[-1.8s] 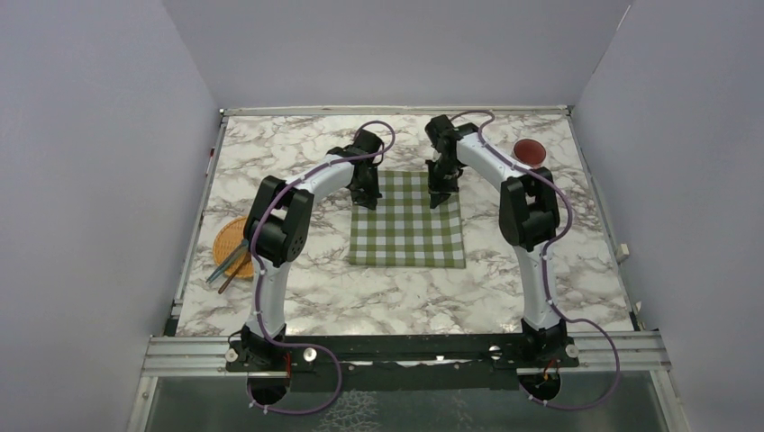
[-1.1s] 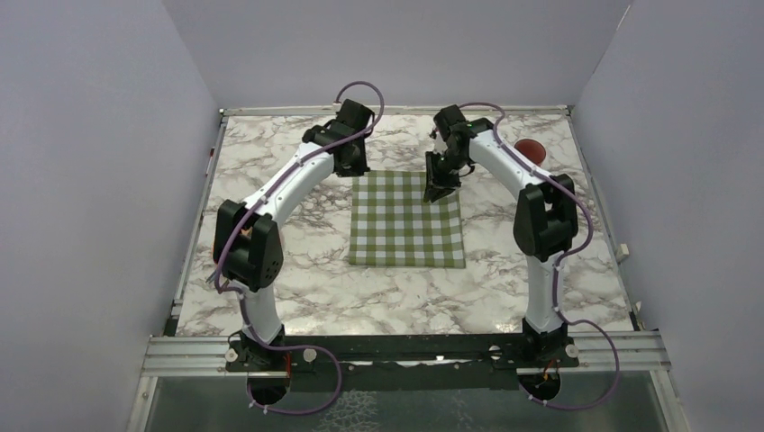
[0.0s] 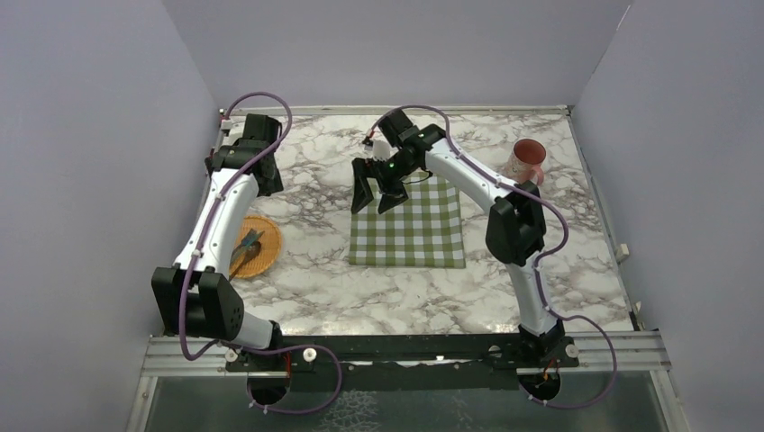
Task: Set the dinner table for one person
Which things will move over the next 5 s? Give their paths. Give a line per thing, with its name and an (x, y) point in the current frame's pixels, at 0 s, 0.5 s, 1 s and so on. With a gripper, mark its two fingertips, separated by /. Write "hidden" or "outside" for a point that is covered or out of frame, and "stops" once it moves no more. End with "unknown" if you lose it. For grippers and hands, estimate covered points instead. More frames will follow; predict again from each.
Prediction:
round orange woven plate: (247, 246) (247, 246) (247, 246) (248, 246) (248, 246) (248, 246) (248, 246) (248, 246) (248, 246) (253, 245) (267, 240)
brown wooden spoon: (240, 267) (240, 267) (240, 267) (240, 267) (240, 267) (240, 267) (240, 267) (240, 267) (240, 267) (246, 265) (260, 259)
teal knife: (236, 257) (236, 257) (236, 257) (236, 257) (236, 257) (236, 257) (236, 257) (236, 257) (236, 257) (242, 255) (257, 248)
blue fork: (232, 255) (232, 255) (232, 255) (232, 255) (232, 255) (232, 255) (232, 255) (232, 255) (232, 255) (237, 253) (252, 247)
robot's left gripper: (224, 201)/(262, 192) (208, 219)/(241, 200) (211, 214)/(243, 192) (197, 229)/(228, 207) (207, 242)/(235, 219) (198, 247)/(224, 226) (192, 244)/(192, 244) (200, 256)/(200, 256) (204, 257)/(205, 257) (210, 260)/(210, 260) (226, 255)/(226, 255)
robot's right gripper: (353, 213)/(376, 213) (321, 230)/(341, 231) (303, 239)/(319, 241) (309, 241)/(326, 240) (307, 232)/(324, 230) (310, 232)/(326, 230) stops

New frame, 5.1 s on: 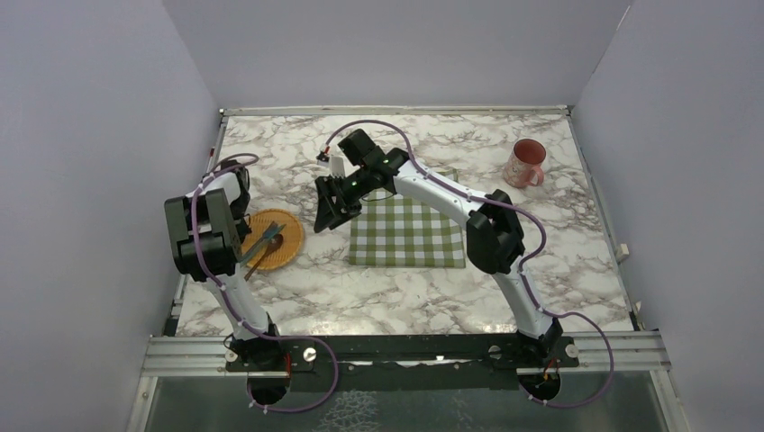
round orange woven plate: (270, 239) (279, 236) (292, 233) (304, 229) (314, 226) stops
brown wooden spoon: (264, 258) (271, 257) (285, 252) (299, 248) (311, 245) stops
teal knife: (260, 247) (269, 245) (281, 242) (292, 239) (304, 237) stops
blue fork: (255, 246) (264, 243) (276, 240) (289, 237) (300, 234) stops
robot's left gripper: (228, 254)/(229, 254) (239, 249)/(240, 249) (256, 247)/(256, 247) (268, 238)/(268, 238) (279, 238)/(279, 238) (285, 240)/(285, 240) (279, 234)/(279, 234) (275, 220)/(291, 217) (309, 223)/(327, 226) (303, 230)/(321, 235) (300, 235)/(318, 241)
robot's right gripper: (316, 232)/(328, 229) (319, 234)/(332, 232) (320, 236)/(334, 234) (321, 226)/(336, 223) (334, 223)/(351, 221) (335, 223)/(352, 221) (338, 220)/(355, 218) (340, 203)/(358, 201) (345, 201)/(364, 199) (355, 204)/(375, 202) (360, 201)/(380, 199)

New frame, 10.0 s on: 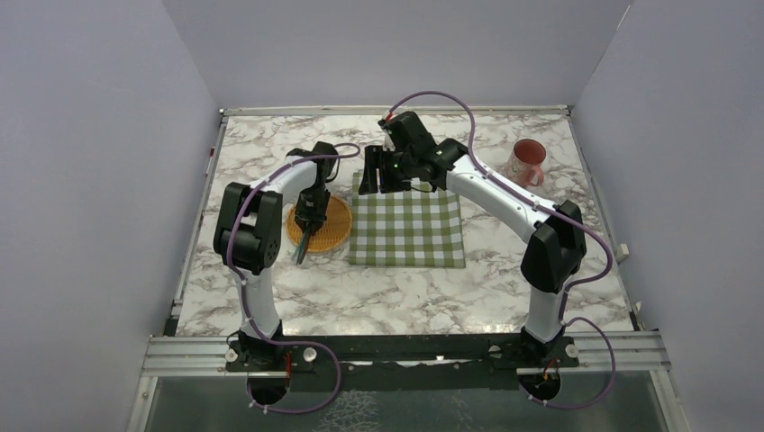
brown wooden spoon: (308, 236) (308, 235) (308, 234) (311, 240) (325, 252) (341, 271) (358, 292) (370, 300) (379, 303) stops
teal knife: (307, 235) (307, 233) (307, 233) (309, 238) (323, 249) (339, 269) (357, 290) (370, 298) (379, 302) (385, 306) (385, 306)
robot's left gripper: (305, 232)/(312, 233) (307, 230)/(311, 231) (307, 230)/(311, 231) (313, 237)/(317, 238) (324, 244)/(327, 244) (342, 272)/(345, 273) (362, 290)/(365, 292) (382, 294)/(384, 296) (384, 300)/(388, 303) (375, 296)/(392, 309) (373, 270)/(399, 288)
robot's right gripper: (361, 192)/(380, 191) (360, 190)/(379, 189) (361, 190)/(379, 189) (364, 186)/(382, 186) (369, 178)/(388, 178) (385, 167)/(405, 169) (399, 159)/(421, 163) (410, 160)/(432, 164) (410, 153)/(433, 158) (404, 147)/(433, 151) (409, 133)/(443, 136)

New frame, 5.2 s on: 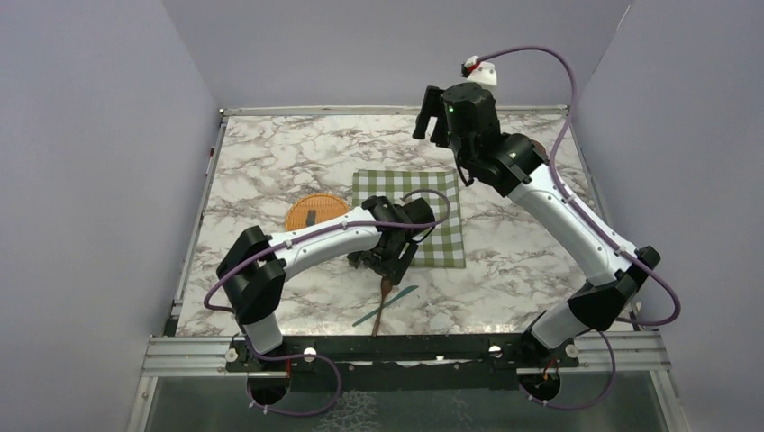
blue fork: (307, 239) (307, 239) (307, 239) (307, 239) (307, 239) (307, 239) (309, 238) (317, 246) (331, 263) (345, 279) (371, 295)
robot's left gripper: (359, 267)/(387, 282) (320, 240)/(350, 245) (303, 227)/(332, 230) (305, 228)/(328, 230) (303, 232)/(324, 233) (306, 232)/(318, 232) (308, 234)/(312, 234) (309, 237)/(310, 237) (318, 242)/(319, 243) (353, 275)/(353, 275) (390, 292)/(391, 293)
robot's right gripper: (420, 118)/(456, 124) (441, 112)/(475, 121) (443, 113)/(474, 121) (442, 113)/(474, 121) (442, 114)/(471, 121) stops

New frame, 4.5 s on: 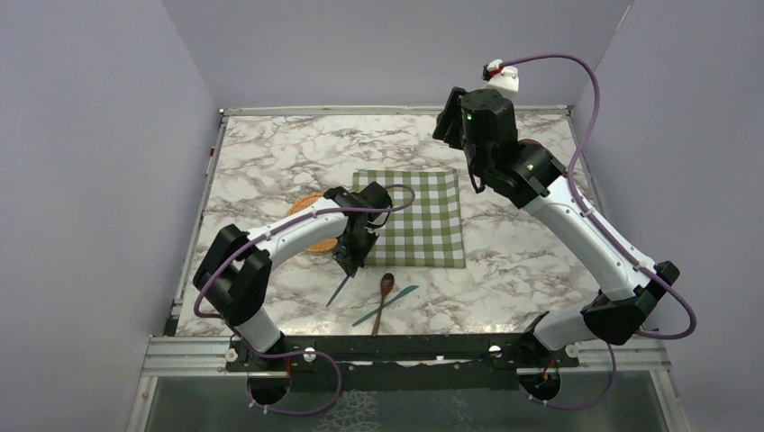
blue fork: (345, 279) (371, 295) (386, 304) stops
robot's left gripper: (353, 275)/(354, 276) (390, 292)/(391, 293) (393, 305)/(394, 306) (397, 292)/(405, 300) (357, 242)/(376, 247) (309, 219)/(328, 215) (286, 214)/(303, 205) (288, 217)/(301, 206) (282, 221)/(295, 211) stops
robot's right gripper: (441, 116)/(465, 121) (444, 114)/(468, 121) (445, 114)/(469, 121) (446, 114)/(470, 120) (432, 116)/(463, 123) (406, 140)/(434, 145) (381, 175)/(399, 182) (369, 189)/(383, 196) (363, 192)/(376, 199) (355, 210)/(368, 216) (344, 218)/(357, 223)

